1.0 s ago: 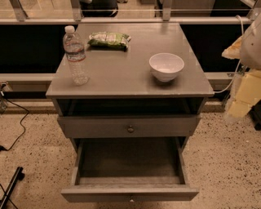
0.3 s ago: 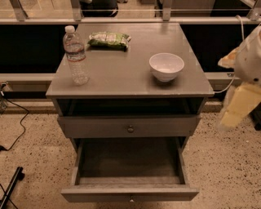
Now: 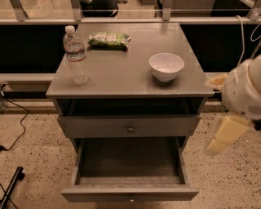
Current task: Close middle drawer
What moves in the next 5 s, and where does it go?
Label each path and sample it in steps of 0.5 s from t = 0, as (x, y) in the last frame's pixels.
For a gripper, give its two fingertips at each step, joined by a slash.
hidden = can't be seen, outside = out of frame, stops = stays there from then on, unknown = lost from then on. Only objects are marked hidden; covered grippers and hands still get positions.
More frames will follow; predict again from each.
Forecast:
robot gripper: (206, 83)/(209, 152) (205, 91)/(208, 159) (194, 104)/(197, 167) (174, 129)/(178, 190) (164, 148)/(170, 207) (170, 152)/(185, 207) (176, 159)/(195, 205) (190, 174)/(194, 195) (190, 182)/(191, 187) (180, 194)/(181, 199) (174, 202)/(175, 206)

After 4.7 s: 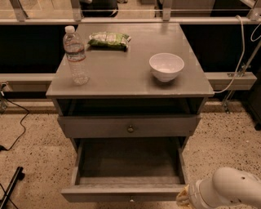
gray wooden drawer with metal knob: (130, 167) (130, 167) (130, 167) (130, 165) (130, 159) (130, 151) (130, 144) (130, 141) (130, 138) (130, 134) (130, 133)
robot gripper: (177, 198)/(178, 202) (172, 204)/(173, 207) (169, 206)/(170, 207) (166, 198)/(167, 203) (162, 190)/(164, 194) (156, 179)/(157, 182) (151, 171)/(152, 173) (152, 169)/(152, 172) (151, 164)/(152, 167) (151, 159)/(152, 162) (153, 158)/(153, 160)

